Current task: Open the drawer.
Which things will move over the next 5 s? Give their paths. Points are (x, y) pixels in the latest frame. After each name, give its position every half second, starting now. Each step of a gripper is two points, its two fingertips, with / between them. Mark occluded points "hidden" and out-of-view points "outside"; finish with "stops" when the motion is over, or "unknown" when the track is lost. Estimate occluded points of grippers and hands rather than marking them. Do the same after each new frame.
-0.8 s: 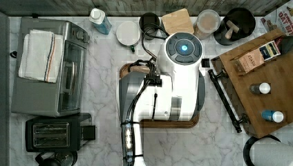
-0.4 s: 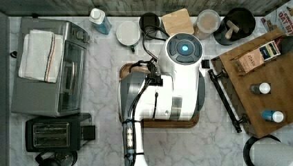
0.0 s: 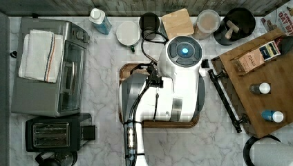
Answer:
gripper: (177, 88)/(158, 73) (182, 98)/(160, 93) (195, 111)/(173, 111) (214, 115)/(193, 117) (230, 106)/(209, 111) (227, 102)/(209, 111) (232, 102)/(214, 111) (239, 101)/(220, 109) (239, 101)/(221, 110) (234, 100)/(216, 107) (234, 97)/(215, 103)

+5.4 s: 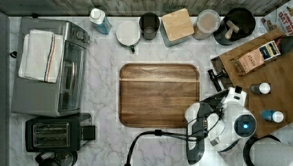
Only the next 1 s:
wooden drawer with black handle: (230, 97) (228, 98) (223, 101)
gripper: (228, 96)/(210, 103) (226, 98)/(209, 106) (221, 101)/(205, 109)

